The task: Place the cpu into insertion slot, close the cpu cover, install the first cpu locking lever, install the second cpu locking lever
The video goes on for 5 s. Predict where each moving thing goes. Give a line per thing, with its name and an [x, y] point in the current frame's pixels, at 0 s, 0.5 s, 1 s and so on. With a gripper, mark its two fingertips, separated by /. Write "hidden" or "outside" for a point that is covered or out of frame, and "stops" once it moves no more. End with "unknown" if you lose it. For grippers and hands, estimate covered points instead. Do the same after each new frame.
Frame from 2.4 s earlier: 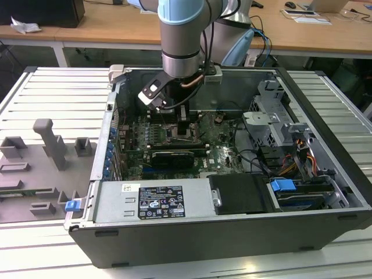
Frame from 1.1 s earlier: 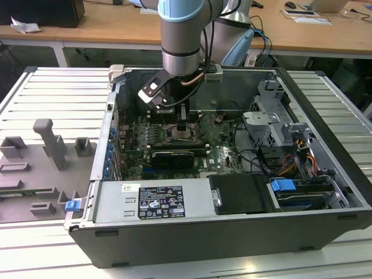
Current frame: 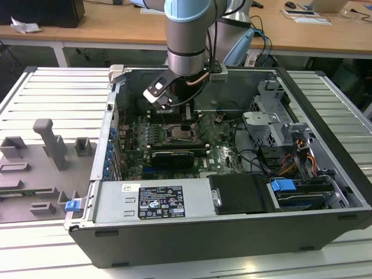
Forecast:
gripper: [186, 130]/[186, 130] [187, 119]/[187, 119] [188, 117]/[188, 117] [190, 117]/[190, 117] [190, 115]/[190, 114] [192, 114]/[192, 114] [196, 114]/[196, 114] [201, 114]/[201, 114] [207, 114]/[207, 114] [210, 114]/[210, 114] [211, 115]/[211, 114]

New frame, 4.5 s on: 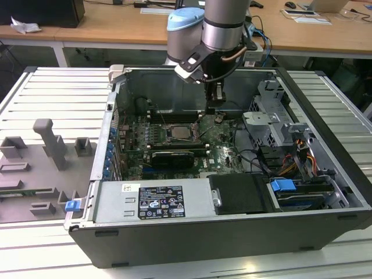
gripper: [210, 114]/[210, 114] [211, 115]/[211, 114] [212, 115]/[212, 115] [213, 115]/[213, 115] [216, 116]/[216, 115] [218, 116]/[218, 116] [219, 118]/[219, 118] [218, 118]/[218, 118] [213, 118]/[213, 118] [210, 118]/[209, 118] [207, 119]/[207, 118]

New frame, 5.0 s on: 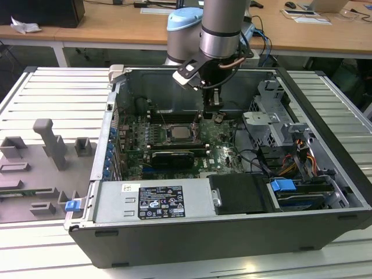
metal CPU socket cover: [195, 121] [192, 124] [188, 127] [185, 130] [182, 133] stops
gripper: [207, 119]/[207, 118] [204, 119]/[204, 118] [202, 119]/[202, 119] [199, 119]/[199, 119] [196, 120]/[196, 120] [193, 120]/[193, 120] [189, 120]/[189, 120] [186, 121]/[186, 121] [183, 121]/[183, 121] [180, 121]/[180, 121] [180, 120]/[180, 120]

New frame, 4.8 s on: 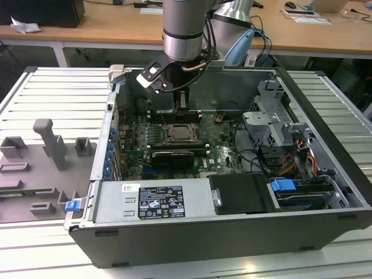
gripper: [180, 121]/[180, 120] [180, 119]/[180, 119] [180, 116]/[180, 116] [180, 115]/[180, 115] stops

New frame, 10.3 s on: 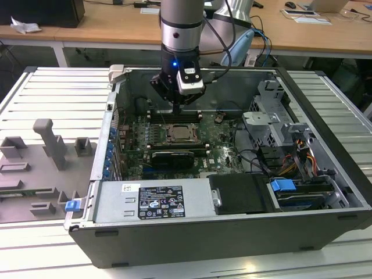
gripper: [177, 115]/[177, 115] [177, 115]/[177, 115] [176, 115]/[176, 115] [176, 115]/[176, 115] [176, 115]/[175, 115] [176, 115]/[175, 115] [171, 114]/[170, 114] [163, 114]/[163, 114] [158, 114]/[158, 114] [155, 114]/[155, 114] [154, 112]/[153, 112]

